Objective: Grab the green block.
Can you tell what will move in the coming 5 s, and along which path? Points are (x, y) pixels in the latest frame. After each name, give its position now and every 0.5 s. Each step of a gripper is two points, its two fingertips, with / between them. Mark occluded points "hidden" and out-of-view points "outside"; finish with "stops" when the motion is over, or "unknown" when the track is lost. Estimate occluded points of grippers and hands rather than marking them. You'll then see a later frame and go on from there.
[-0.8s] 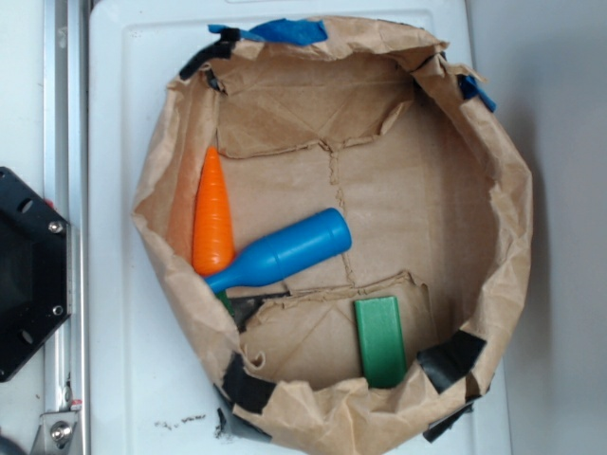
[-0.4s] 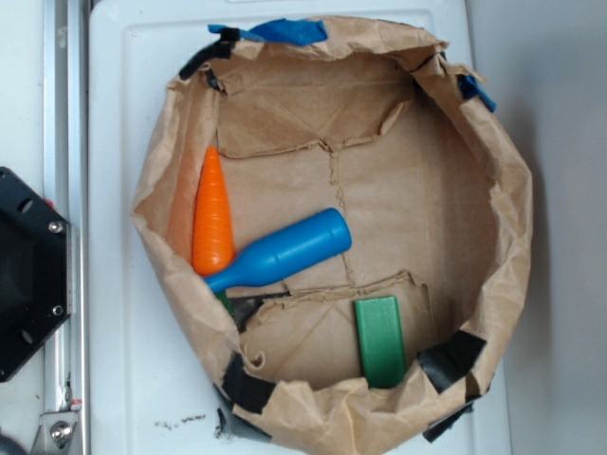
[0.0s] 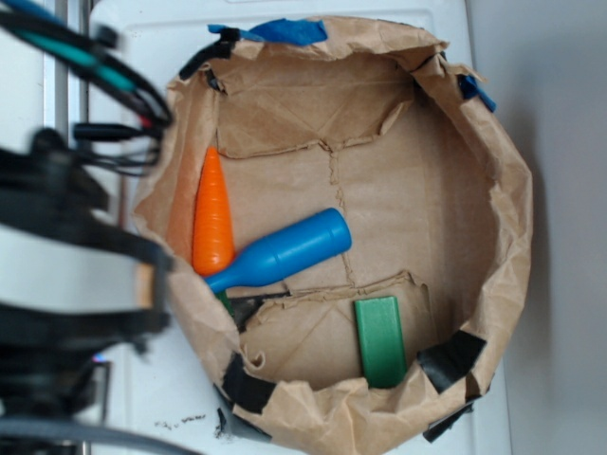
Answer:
robot's right gripper: (103, 223)/(91, 359) (279, 215)/(250, 335) (343, 249)/(264, 348) (346, 247)/(267, 345) (388, 206)/(312, 277) (367, 187)/(298, 246) (380, 263)/(309, 310) (394, 283)/(324, 326) (401, 290)/(332, 332) (410, 289)/(342, 330) (411, 298)/(357, 331)

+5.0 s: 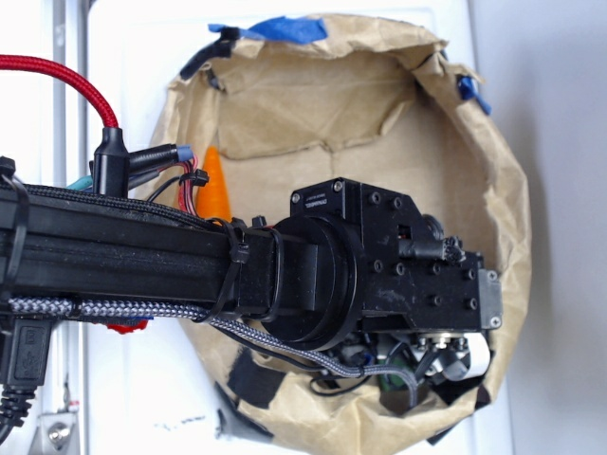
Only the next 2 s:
green block: (391, 345) (359, 302) (325, 250) (318, 225) (313, 209)
robot's right gripper: (411, 298)/(357, 331) (376, 266)/(323, 303) (323, 181)/(284, 244) (290, 170)/(286, 254) (269, 153)/(289, 236)

